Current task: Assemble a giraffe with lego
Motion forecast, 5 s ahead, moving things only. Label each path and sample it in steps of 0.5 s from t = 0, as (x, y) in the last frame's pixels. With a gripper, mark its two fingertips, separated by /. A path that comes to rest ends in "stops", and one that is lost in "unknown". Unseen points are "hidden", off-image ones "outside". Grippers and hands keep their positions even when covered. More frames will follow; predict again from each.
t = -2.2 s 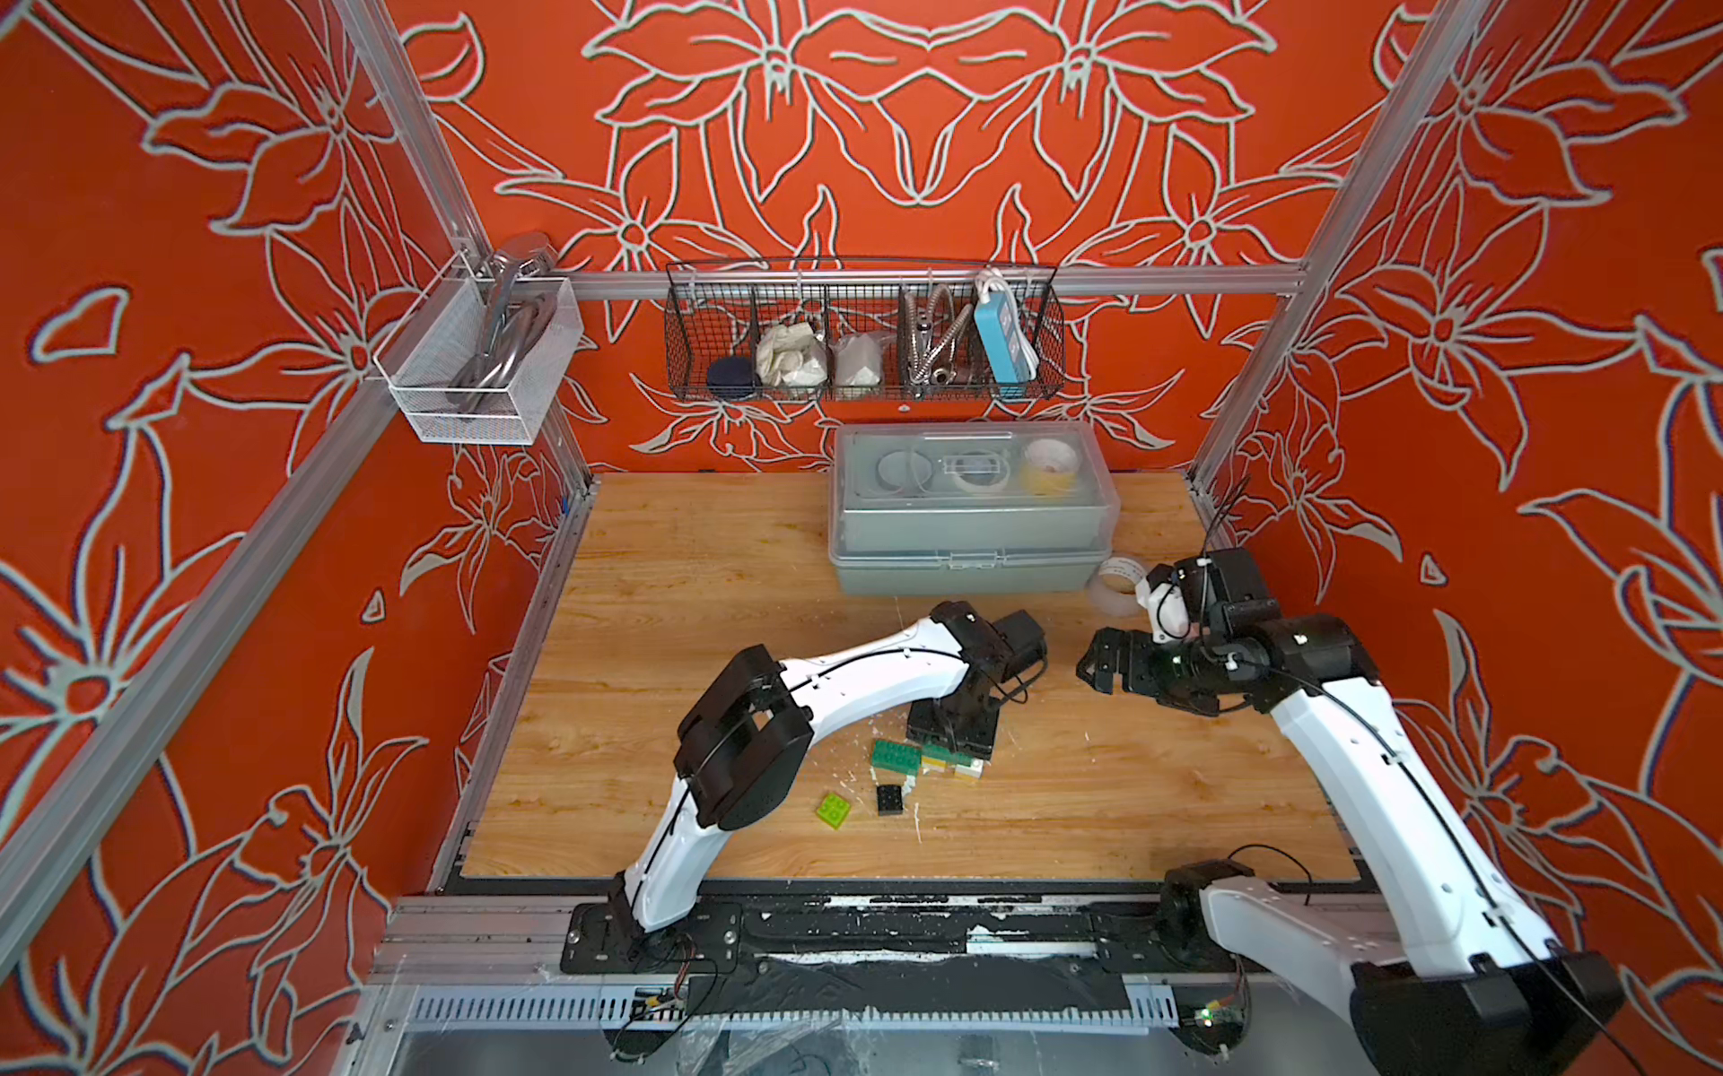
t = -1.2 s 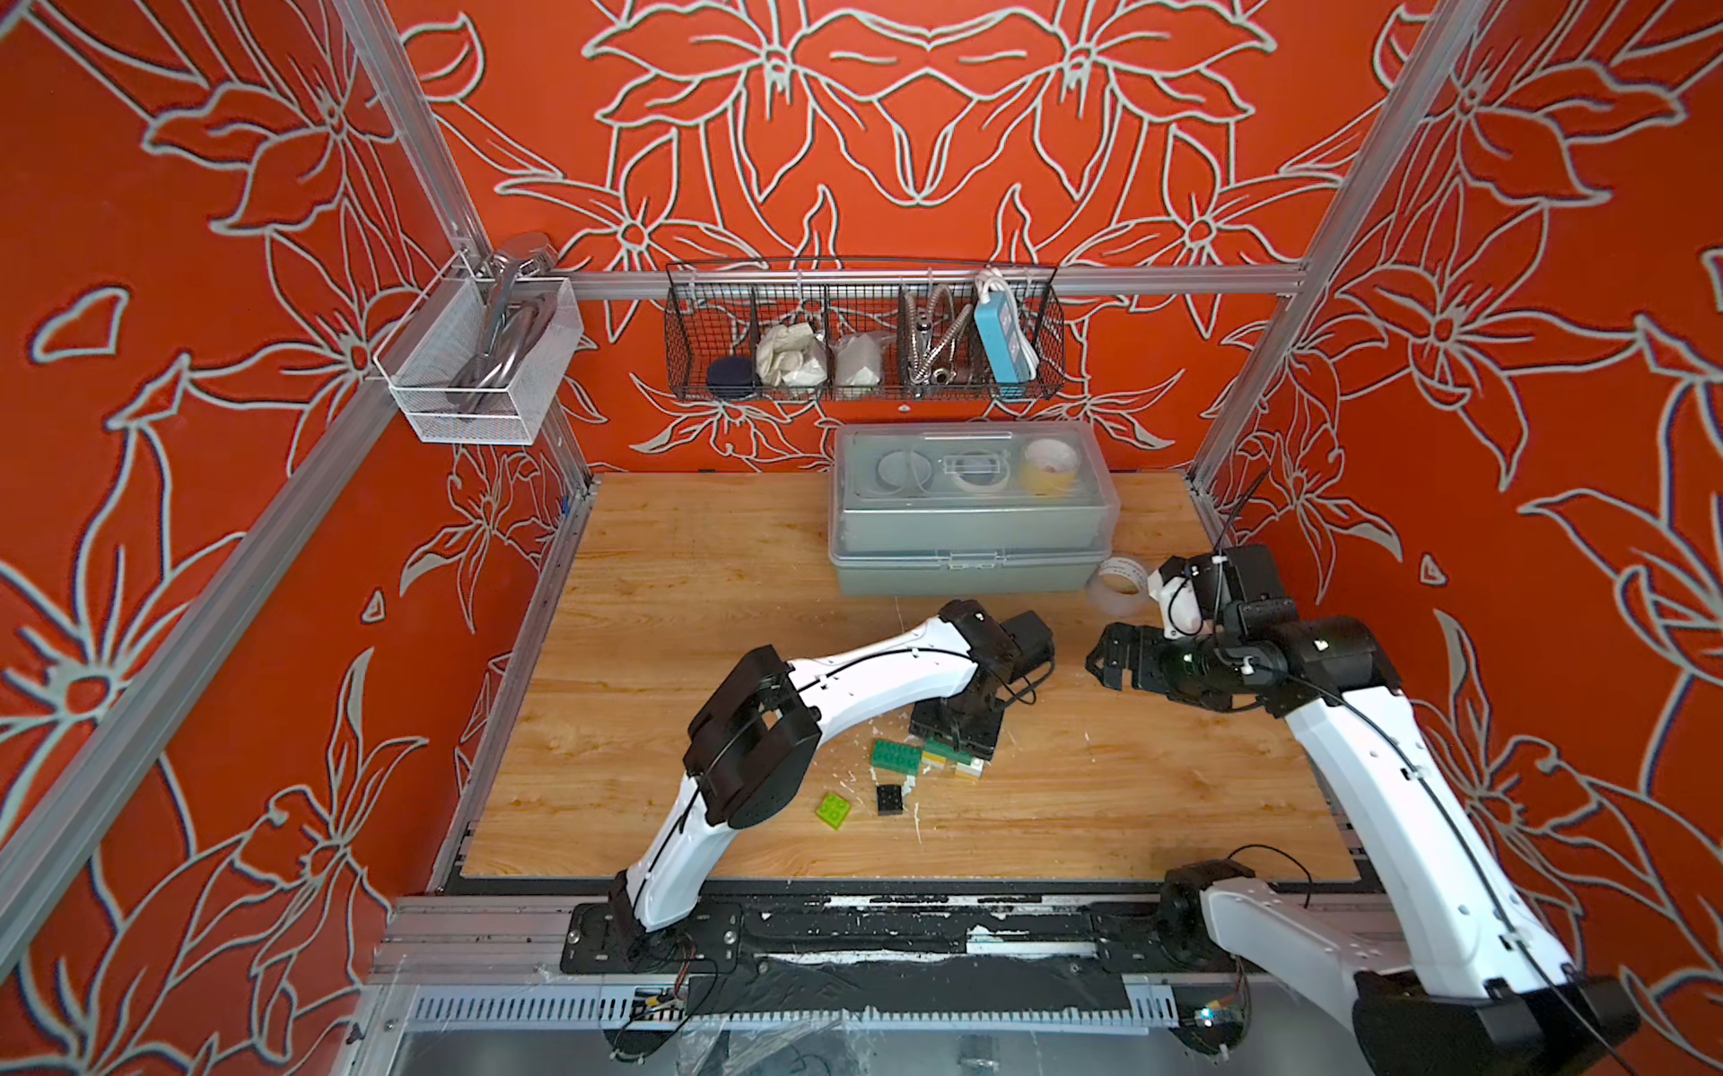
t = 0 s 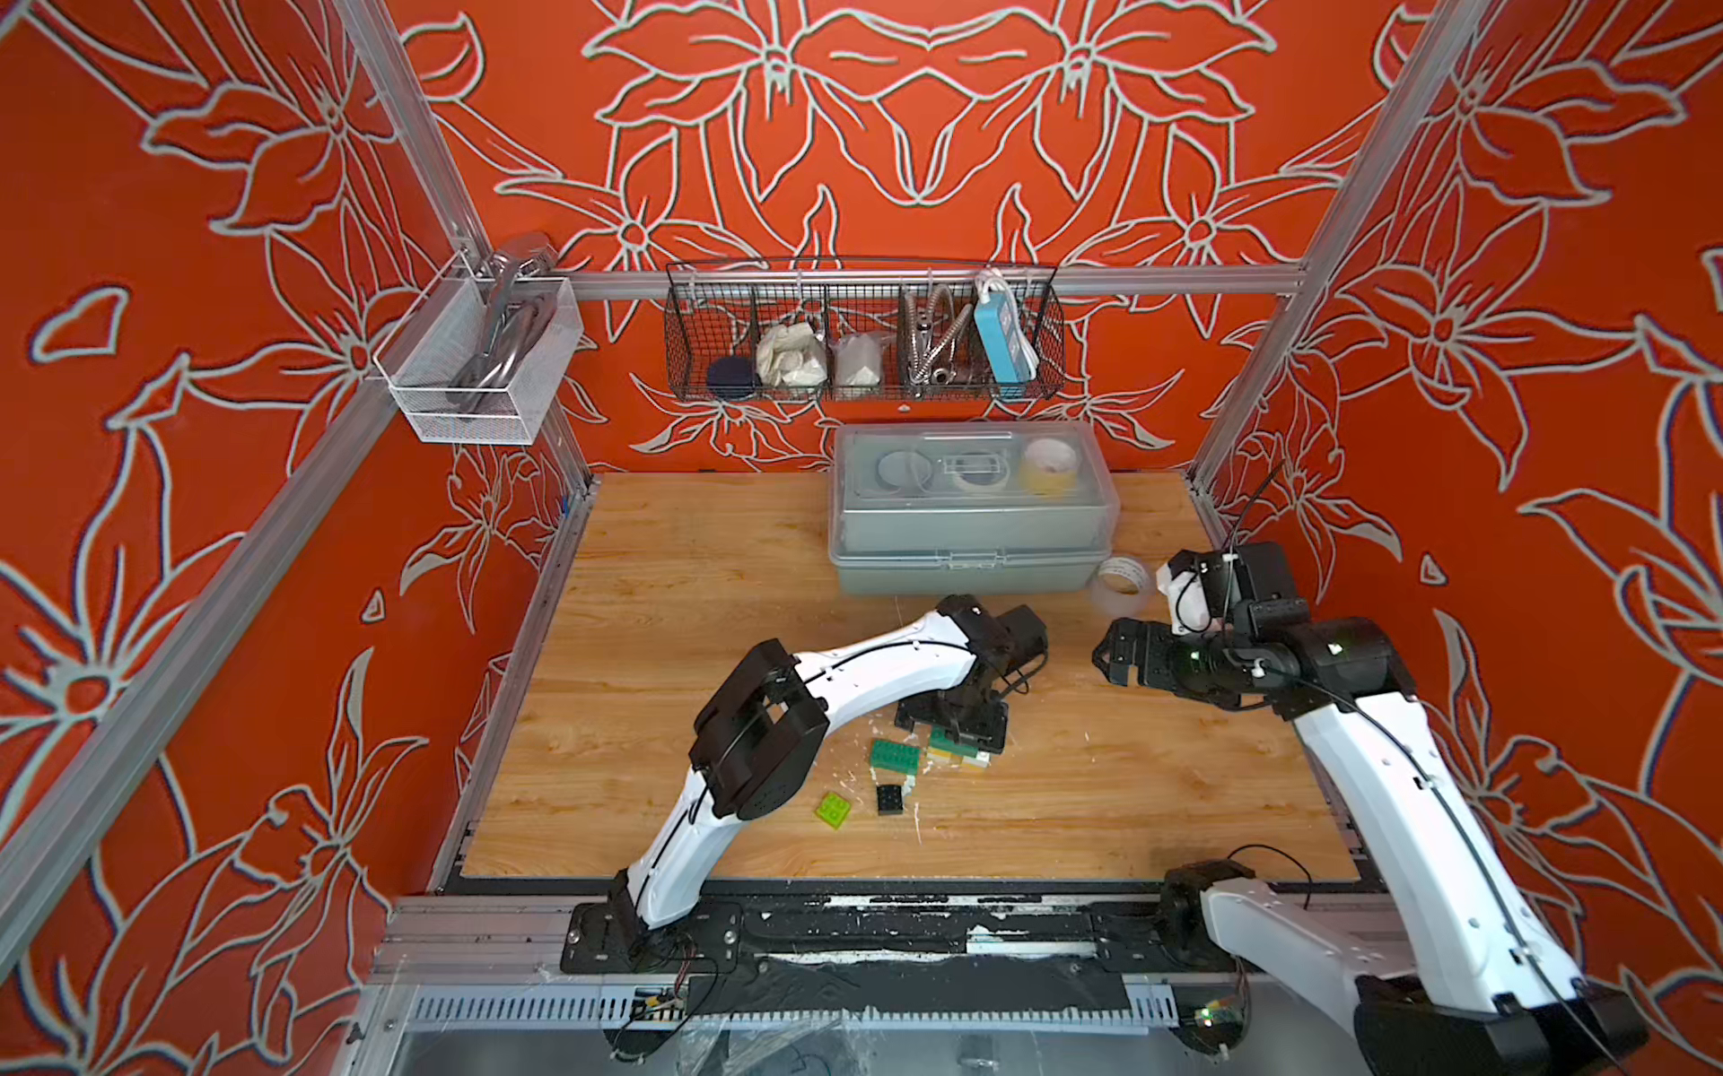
small lime lego brick: (832, 807) (832, 807) (832, 807) (832, 807) hidden hidden hidden (934, 732) stops
robot's left gripper: (916, 730)/(979, 747) (897, 699)/(970, 707) (789, 800)/(854, 792) (795, 812)/(852, 819) (806, 806)/(846, 815) (817, 808)/(841, 813) (852, 763)/(874, 766) (925, 719)/(946, 724) stops
robot's right gripper: (1095, 657)/(1169, 673) (1092, 661)/(1167, 673) (1026, 689)/(1098, 680) (1020, 702)/(1092, 690) (1010, 708)/(1079, 695) (986, 762)/(1039, 730) (998, 748)/(1053, 717) (1019, 756)/(1076, 726) (1019, 752)/(1077, 724) stops

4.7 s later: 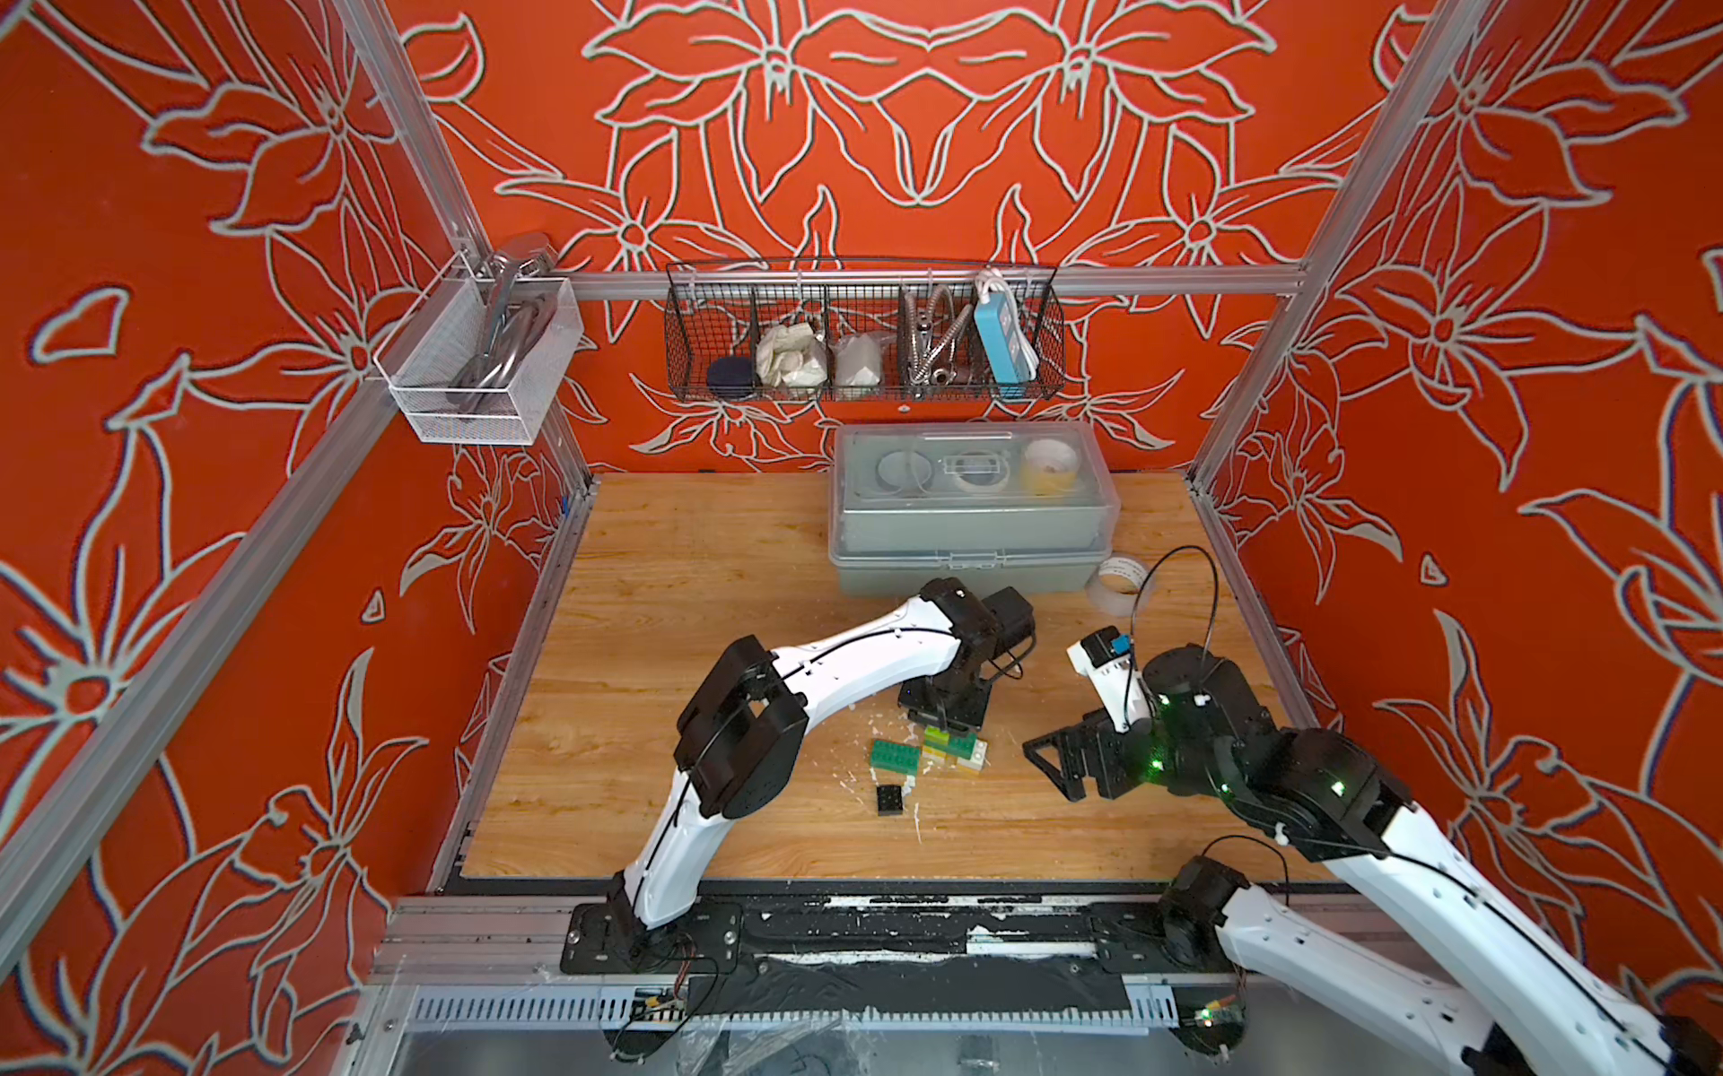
robot's left gripper: (930, 726)/(951, 733) (931, 727)/(952, 734) (926, 721)/(967, 734) (923, 703)/(966, 716) (882, 689)/(924, 694) (895, 686)/(934, 694) (876, 685)/(917, 689) (865, 672)/(907, 673) (861, 675)/(903, 675) (869, 667)/(911, 667) (885, 667)/(929, 674)
robot's right gripper: (1025, 748)/(1084, 722) (1031, 746)/(1089, 720) (1033, 745)/(1092, 719) (1031, 743)/(1092, 718) (1019, 738)/(1083, 715) (1011, 740)/(1072, 714) (971, 733)/(1029, 707) (951, 724)/(1007, 699) (950, 729)/(1005, 704) (949, 729)/(1004, 704) (968, 695)/(1024, 669)

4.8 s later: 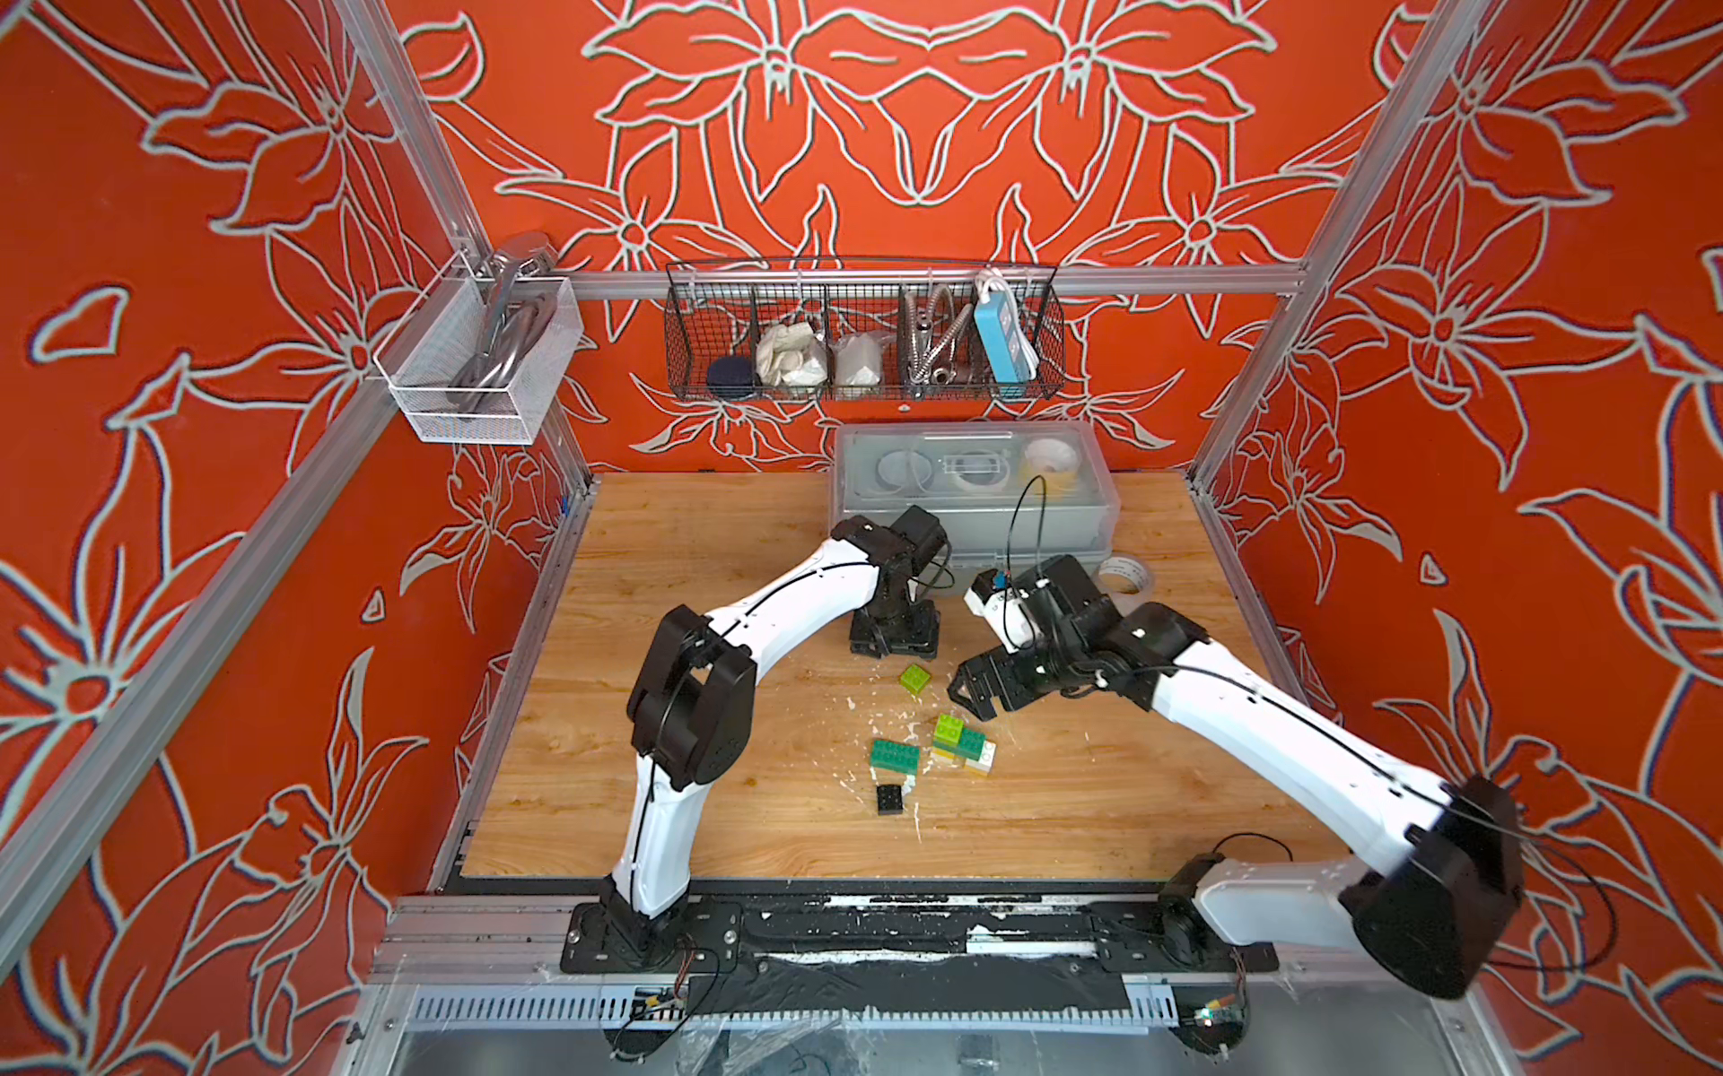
small lime lego brick: (915, 681) (912, 681) (909, 679) (906, 681) (905, 686) hidden hidden (945, 724) stops
robot's left gripper: (884, 656)/(930, 659) (887, 677)/(929, 689) (893, 676)/(925, 688) (906, 677)/(925, 684) (899, 698)/(917, 704) (940, 715)/(960, 722) stops
robot's right gripper: (950, 694)/(1006, 668) (980, 700)/(1039, 677) (1006, 689)/(1067, 677) (1007, 692)/(1068, 681) (1018, 694)/(1080, 687) (1024, 701)/(1087, 696) (1024, 701)/(1085, 696) (1027, 700)/(1088, 695) stops

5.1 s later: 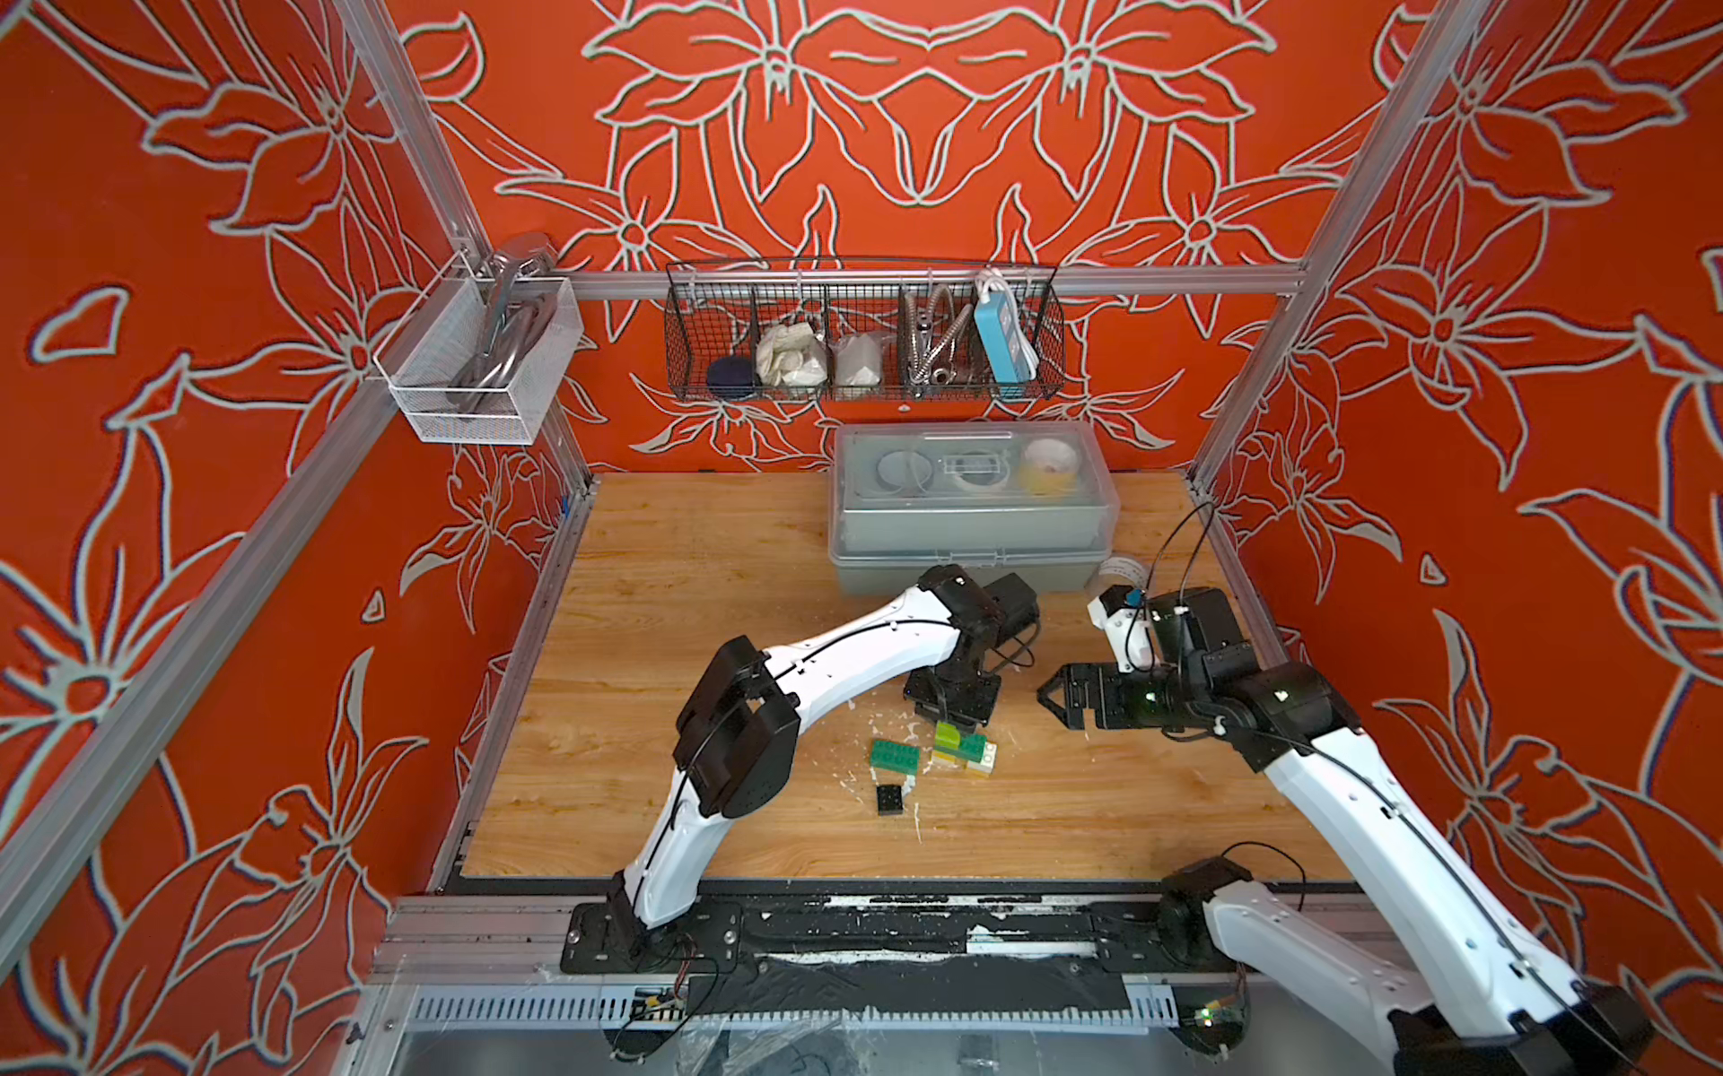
robot's left gripper: (944, 726)/(964, 733) (942, 730)/(963, 737) (941, 731)/(961, 738) (931, 726)/(965, 739) (940, 699)/(980, 710) (847, 730)/(885, 732) (840, 754)/(878, 754) (848, 747)/(896, 746) (856, 746)/(905, 744) (860, 757)/(922, 758) (860, 759)/(917, 765)
robot's right gripper: (1040, 695)/(1103, 694) (1043, 692)/(1106, 692) (1046, 692)/(1108, 692) (1047, 692)/(1109, 691) (1045, 692)/(1106, 692) (976, 721)/(1031, 710) (954, 720)/(1008, 708) (955, 724)/(1009, 710) (955, 725)/(1009, 711) (966, 696)/(1020, 680) (988, 704)/(1046, 691)

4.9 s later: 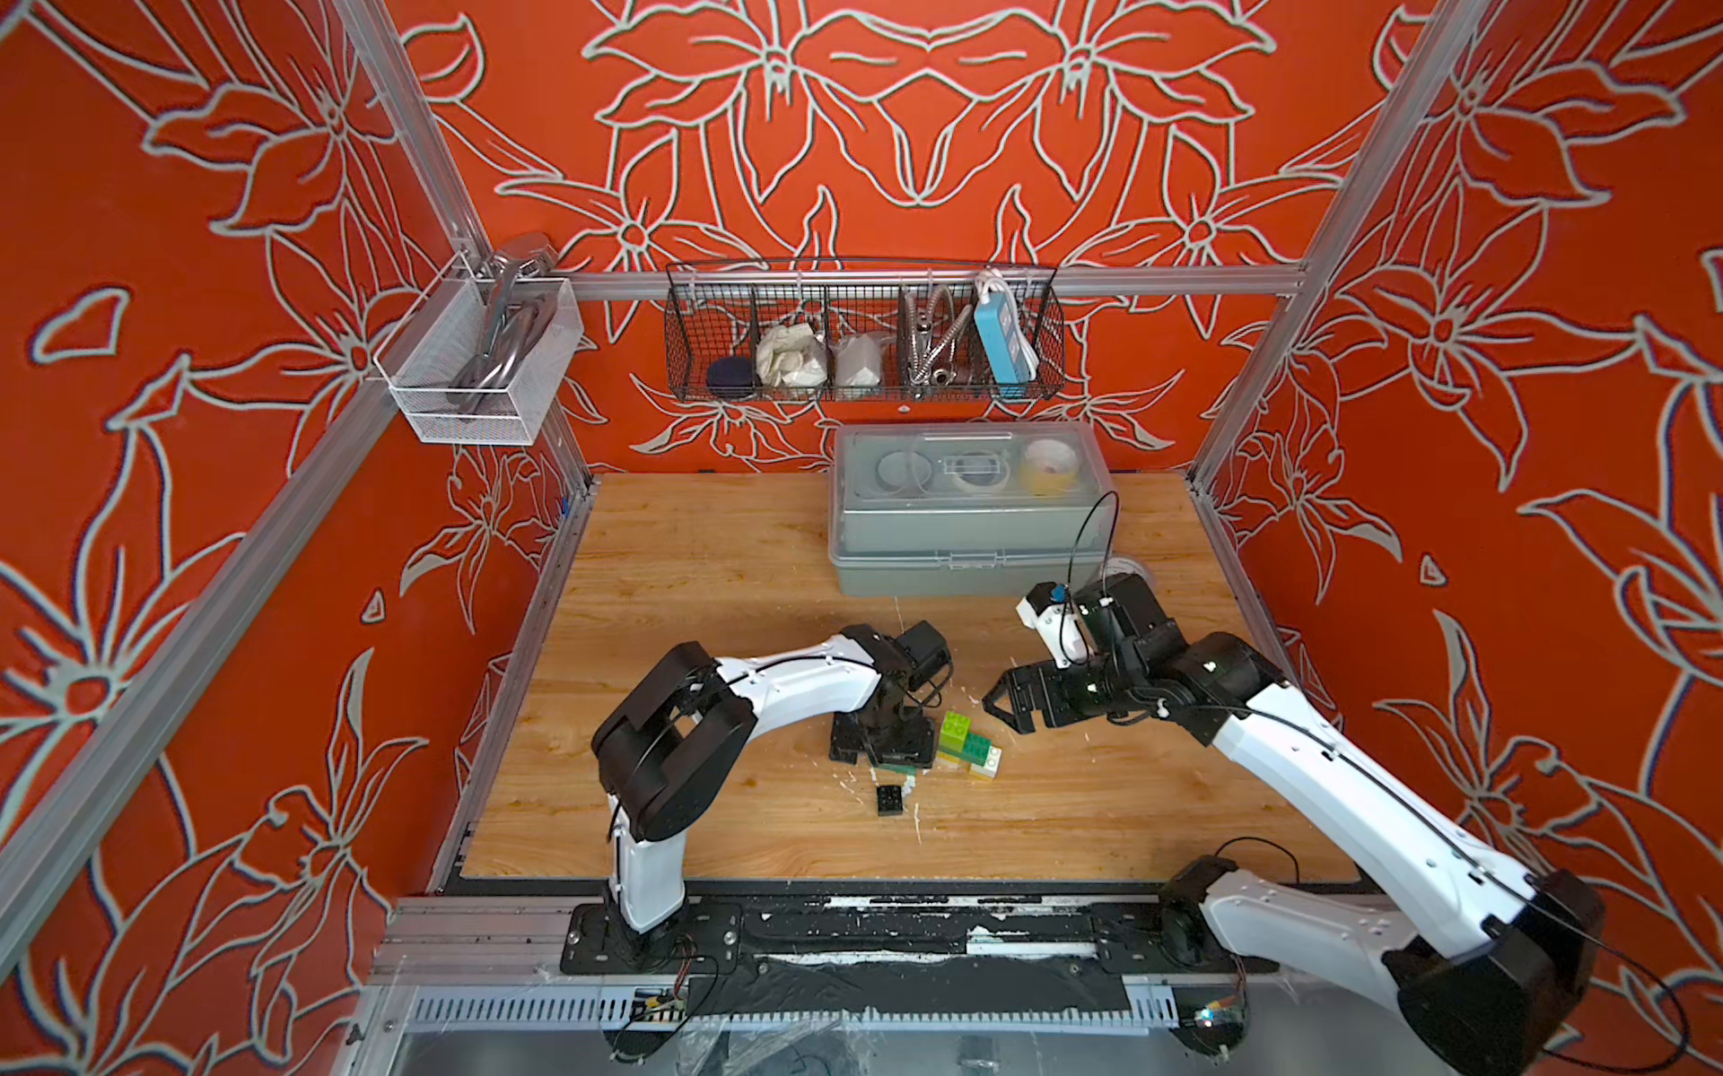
long green lego brick: (899, 761) (914, 739) (928, 716) (942, 694) (946, 706) stops
robot's left gripper: (859, 761)/(919, 766) (875, 751)/(915, 756) (864, 726)/(907, 734) (917, 680)/(963, 692) (927, 701)/(971, 714) stops
robot's right gripper: (985, 704)/(1043, 690) (1006, 697)/(1065, 691) (1013, 698)/(1072, 695) (1024, 702)/(1084, 701) stops

